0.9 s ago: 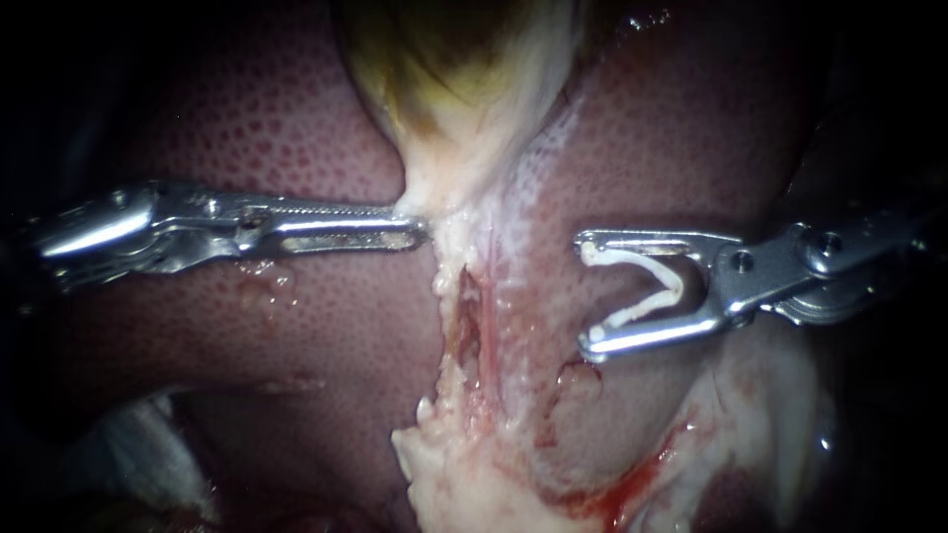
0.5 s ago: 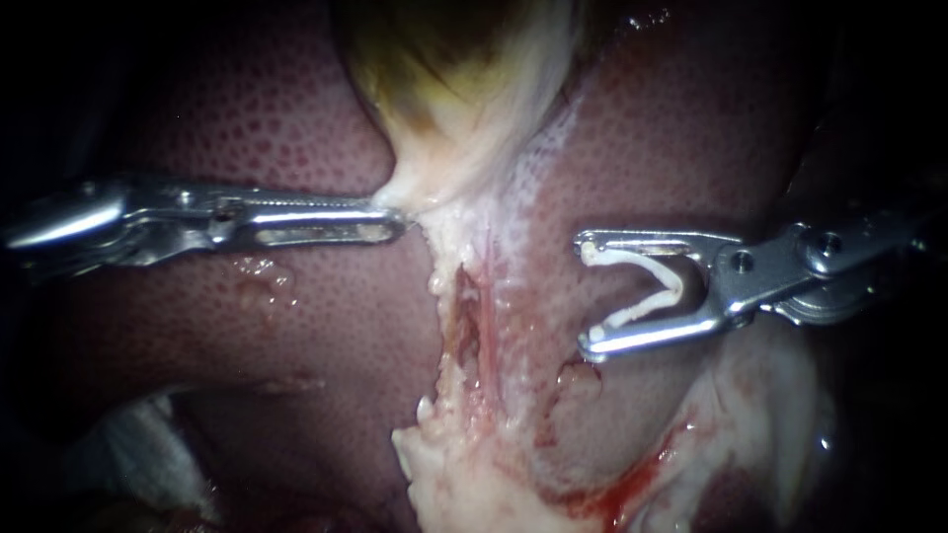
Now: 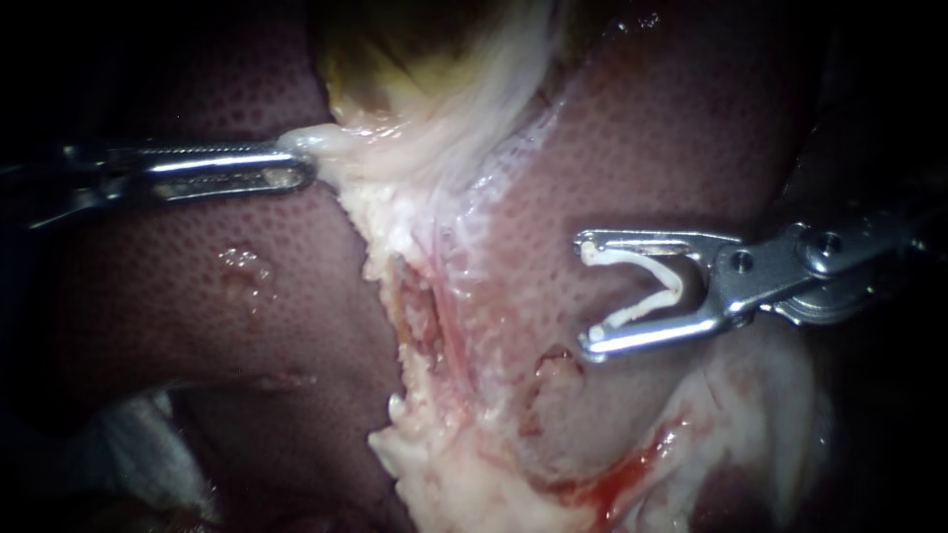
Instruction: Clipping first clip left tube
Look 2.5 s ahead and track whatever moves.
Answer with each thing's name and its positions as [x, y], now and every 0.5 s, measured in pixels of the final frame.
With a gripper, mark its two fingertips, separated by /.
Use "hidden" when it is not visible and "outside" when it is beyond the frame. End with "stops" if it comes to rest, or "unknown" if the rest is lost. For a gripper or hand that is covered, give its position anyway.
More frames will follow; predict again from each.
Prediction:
white surgical clip: [637, 289] [622, 295] [499, 338] [418, 367] [406, 377] [403, 386]
right gripper: [578, 240]/[582, 351] [563, 244]/[569, 354] [461, 294]/[452, 387] [386, 329]/[376, 411] [361, 354]/[362, 415] [357, 381]/[357, 410]

